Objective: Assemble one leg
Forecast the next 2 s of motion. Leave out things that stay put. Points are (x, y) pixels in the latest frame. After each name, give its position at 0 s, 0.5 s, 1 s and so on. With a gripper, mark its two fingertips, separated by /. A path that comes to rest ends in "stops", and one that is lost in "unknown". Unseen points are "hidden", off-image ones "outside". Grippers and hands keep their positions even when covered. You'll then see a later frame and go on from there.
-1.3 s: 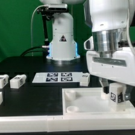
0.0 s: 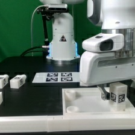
white table leg with markers: (118, 97) (118, 97) (118, 97) (112, 97) (106, 96)
white square tabletop: (97, 103) (97, 103) (97, 103) (92, 102) (85, 101)
gripper: (109, 99)/(130, 94) (114, 97)/(124, 95) (113, 97)/(124, 97) (105, 96)/(116, 98) (97, 95)/(116, 99)

